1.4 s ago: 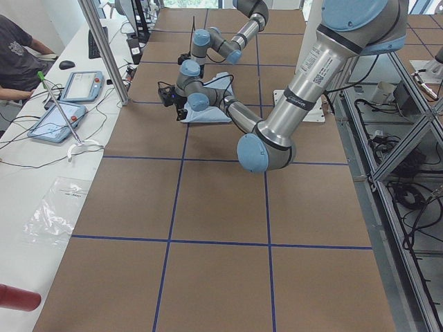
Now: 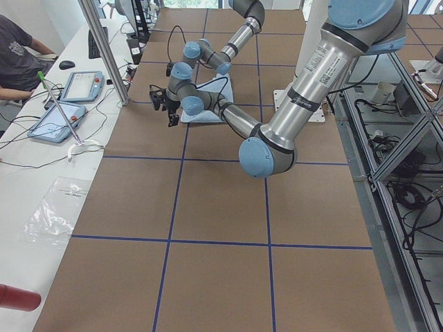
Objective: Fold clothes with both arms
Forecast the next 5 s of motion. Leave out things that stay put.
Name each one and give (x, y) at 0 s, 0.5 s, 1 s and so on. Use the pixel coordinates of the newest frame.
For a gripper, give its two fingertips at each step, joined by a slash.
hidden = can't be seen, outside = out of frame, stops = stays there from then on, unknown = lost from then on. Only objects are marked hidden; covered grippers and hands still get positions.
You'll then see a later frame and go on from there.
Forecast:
robot's left gripper: (170, 126)/(164, 112) (170, 126)/(165, 111) (163, 140)/(166, 124) (152, 174)/(162, 156) (148, 194)/(160, 174) (154, 224)/(164, 203) (160, 235)/(167, 213) (181, 234)/(187, 212) (189, 229)/(194, 206) (186, 236)/(192, 212) (187, 243)/(193, 218)
robot's right gripper: (179, 102)/(181, 93) (168, 83)/(170, 74) (170, 46)/(170, 39) (184, 23)/(182, 16) (197, 16)/(194, 10) (206, 18)/(203, 12) (208, 18)/(206, 12) stops

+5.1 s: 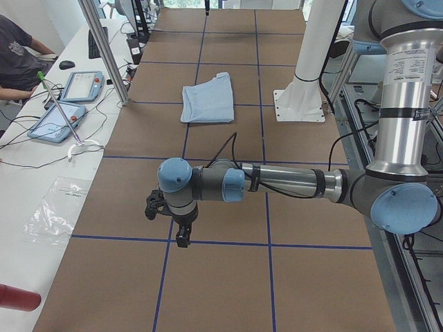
robot's right gripper: (208, 17)/(207, 11) (211, 7)/(212, 1) (221, 8)/(223, 3) stops

